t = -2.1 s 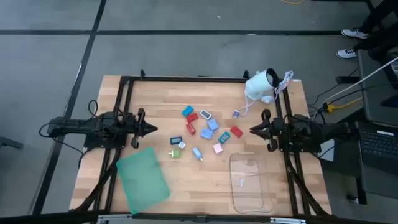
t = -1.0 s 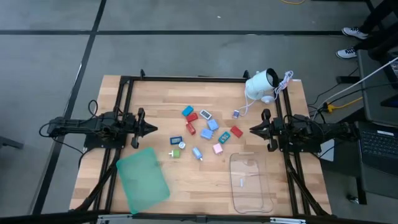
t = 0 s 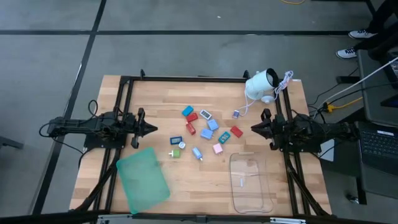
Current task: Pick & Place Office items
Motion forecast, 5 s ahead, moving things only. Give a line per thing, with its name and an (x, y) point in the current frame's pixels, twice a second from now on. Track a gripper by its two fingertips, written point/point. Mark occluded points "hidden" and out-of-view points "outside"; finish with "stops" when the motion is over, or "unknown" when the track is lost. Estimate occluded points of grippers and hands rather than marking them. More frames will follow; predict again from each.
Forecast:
robot's left gripper: (158, 129)/(158, 129) (158, 129)/(158, 129) (157, 126)/(157, 127) (148, 119)/(148, 119) (147, 114)/(147, 114) (156, 102)/(156, 105) (177, 126)/(176, 133) (181, 143)/(182, 151) (177, 148)/(177, 158) (177, 147)/(178, 157) (177, 152)/(178, 158)
robot's right gripper: (252, 129)/(252, 127) (264, 99)/(264, 99) (266, 96)/(265, 96) (265, 98)/(265, 98) (266, 97)/(266, 97) (286, 85)/(285, 84) (301, 62)/(302, 61) (310, 57)/(313, 53) (309, 59)/(311, 54) (305, 61)/(308, 55) (305, 61)/(308, 55)

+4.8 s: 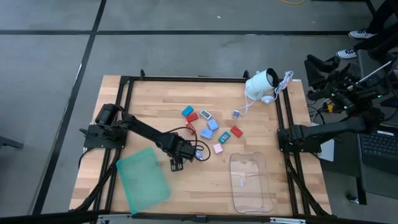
green charger with white plug: hidden hidden (174, 141) (164, 164) hidden hidden hidden (138, 185) stops
robot's left gripper: (177, 150)/(178, 159) (176, 155)/(177, 160) (179, 139)/(182, 144) (163, 172)/(165, 176) (143, 181)/(146, 186) (139, 178)/(144, 185) (161, 159)/(168, 164) (177, 134)/(184, 140) (176, 139)/(184, 144) (178, 142)/(186, 149) (180, 145)/(186, 150)
robot's right gripper: (305, 61)/(308, 55) (307, 60)/(309, 54) (307, 60)/(310, 54) (297, 63)/(299, 58) (291, 65)/(293, 59) (291, 65)/(293, 59) (291, 65)/(293, 59) (292, 65)/(294, 59) (294, 63)/(296, 57) stops

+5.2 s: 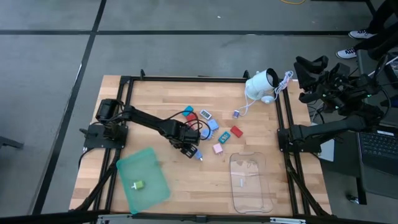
robot's left gripper: (181, 145)/(185, 149) (189, 147)/(192, 150) (187, 149)/(188, 152) (145, 173)/(147, 178) (142, 173)/(147, 179) (150, 167)/(158, 174) (191, 136)/(195, 146) (197, 136)/(192, 148) (203, 149)/(195, 157) (201, 151)/(194, 158) (198, 153)/(196, 157)

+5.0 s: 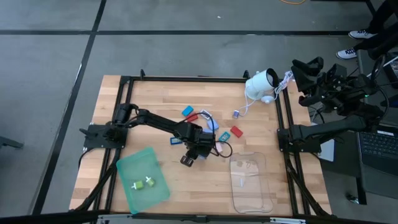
light blue charger with white plug: (201, 154) (217, 116) (178, 98) (159, 134) hidden hidden hidden hidden (141, 169) stops
robot's left gripper: (199, 153)/(197, 157) (215, 117)/(217, 121) (176, 101)/(180, 102) (155, 138)/(160, 140) (127, 171)/(130, 175) (131, 168)/(134, 172) (134, 166)/(140, 175) (157, 144)/(163, 149) (182, 108)/(189, 111) (194, 112)/(194, 121) (195, 122)/(190, 129)

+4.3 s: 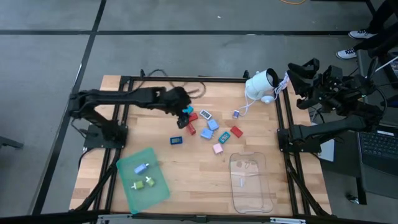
red charger: (190, 128) (190, 128) (190, 128) (190, 128) hidden (201, 82) (168, 85) (166, 129) hidden hidden hidden
robot's left gripper: (188, 109)/(191, 117) (196, 117)/(191, 125) (194, 126)/(189, 132) (194, 128)/(190, 134) (193, 129)/(191, 133) (205, 93)/(207, 97) (159, 79)/(163, 79) (169, 141)/(171, 144) (146, 181)/(148, 185) (149, 186)/(151, 191) (149, 185)/(154, 195)

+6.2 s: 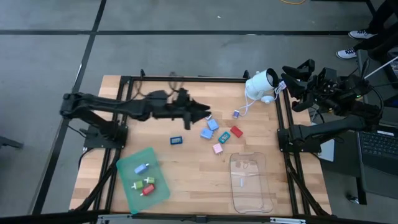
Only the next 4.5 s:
light blue square charger: (206, 134) (206, 134) (206, 134) (206, 134) (207, 134) (208, 132) (211, 125) (207, 69) (195, 82) (193, 155)
robot's left gripper: (211, 108)/(212, 113) (211, 124)/(210, 133) (206, 132)/(204, 141) (206, 125)/(204, 135) (205, 129)/(203, 138) (205, 133)/(204, 141) (209, 128)/(209, 135) (206, 67)/(211, 73) (201, 79)/(197, 91) (195, 153)/(192, 163)

